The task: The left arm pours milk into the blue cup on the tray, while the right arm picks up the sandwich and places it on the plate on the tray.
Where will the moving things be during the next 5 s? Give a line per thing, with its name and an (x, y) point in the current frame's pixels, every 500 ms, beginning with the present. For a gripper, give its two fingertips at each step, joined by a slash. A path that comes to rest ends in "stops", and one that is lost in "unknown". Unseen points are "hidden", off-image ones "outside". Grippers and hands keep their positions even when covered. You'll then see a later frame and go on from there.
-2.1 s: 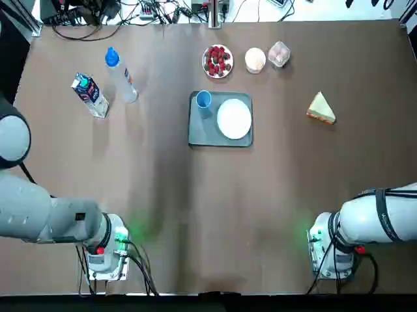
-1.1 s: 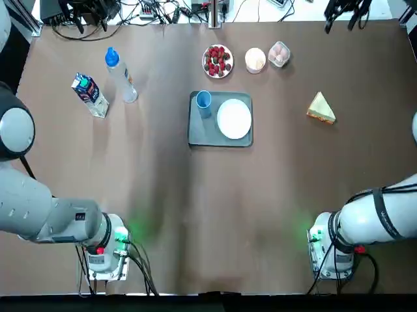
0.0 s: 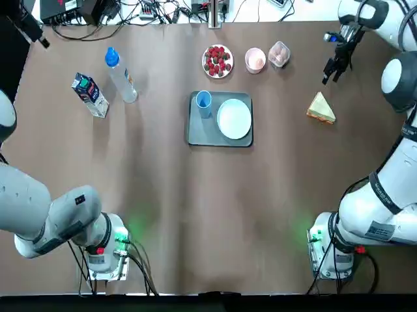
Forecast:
triangular sandwich: (321, 109) (321, 109) (320, 110) (313, 103) (302, 90) (272, 101) (242, 111) (232, 117) stops
left gripper: (48, 46)/(41, 33) (42, 71)/(40, 58) (49, 84)/(49, 71) (55, 88)/(56, 72) (57, 87)/(59, 70) (65, 97)/(66, 77) (72, 107)/(73, 85) (78, 111)/(79, 89) (84, 108)/(84, 87) (88, 108)/(89, 87) (92, 107)/(93, 88)
right gripper: (324, 84)/(335, 81) (321, 100)/(329, 97) (321, 108)/(326, 104) (314, 102)/(318, 97) (303, 88)/(306, 83) (274, 98)/(277, 94) (245, 108)/(249, 104) (234, 114)/(238, 110) (234, 115)/(239, 112) (238, 102)/(249, 102) (257, 81)/(272, 82)

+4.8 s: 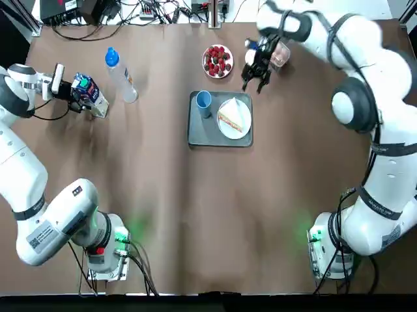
blue and white milk carton: (91, 96) (92, 95) (94, 93) (81, 73) (71, 37) (98, 28) (128, 50) (157, 72) (174, 83) (179, 86) (179, 88)
left gripper: (91, 108)/(92, 87) (93, 106)/(95, 89) (95, 103)/(97, 88) (84, 84)/(87, 68) (71, 48)/(79, 32) (90, 33)/(108, 24) (122, 56)/(135, 44) (154, 80)/(162, 64) (171, 92)/(176, 74) (176, 95)/(180, 77) (177, 96)/(181, 78)
right gripper: (244, 90)/(259, 92) (277, 66)/(294, 66) (323, 34)/(344, 34) (334, 24)/(358, 24) (339, 18)/(363, 17) (348, 10)/(373, 8) (350, 9)/(376, 8) stops

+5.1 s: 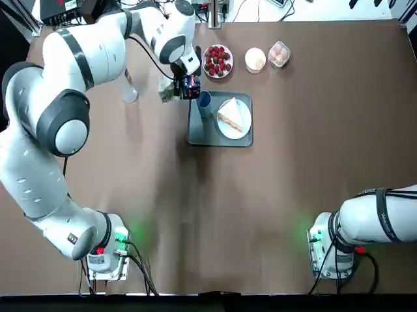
blue and white milk carton: (179, 88) (181, 88) (180, 84) (172, 71) (147, 51) (108, 32) (72, 31) (71, 53) (86, 79) (90, 86) (94, 93)
left gripper: (177, 96)/(180, 78) (178, 97)/(182, 78) (178, 93)/(181, 75) (170, 80)/(173, 62) (144, 59)/(147, 41) (104, 39)/(113, 24) (70, 41)/(80, 24) (73, 66)/(78, 49) (88, 91)/(92, 74) (91, 98)/(94, 82) (94, 104)/(97, 87)
right gripper: (351, 8)/(376, 6) (352, 10)/(376, 9) (352, 11)/(377, 9) (354, 8)/(379, 6) (357, 6)/(381, 4) (360, 9)/(384, 7) stops

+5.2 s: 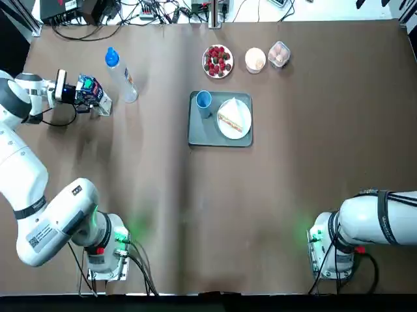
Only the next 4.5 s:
left gripper: (95, 106)/(98, 90) (89, 113)/(89, 88) (68, 84)/(72, 61) (50, 53)/(57, 33) (85, 35)/(92, 16) (111, 35)/(114, 13) (102, 30)/(112, 14) (92, 26)/(108, 15) (82, 24)/(102, 18) (75, 23)/(98, 20)

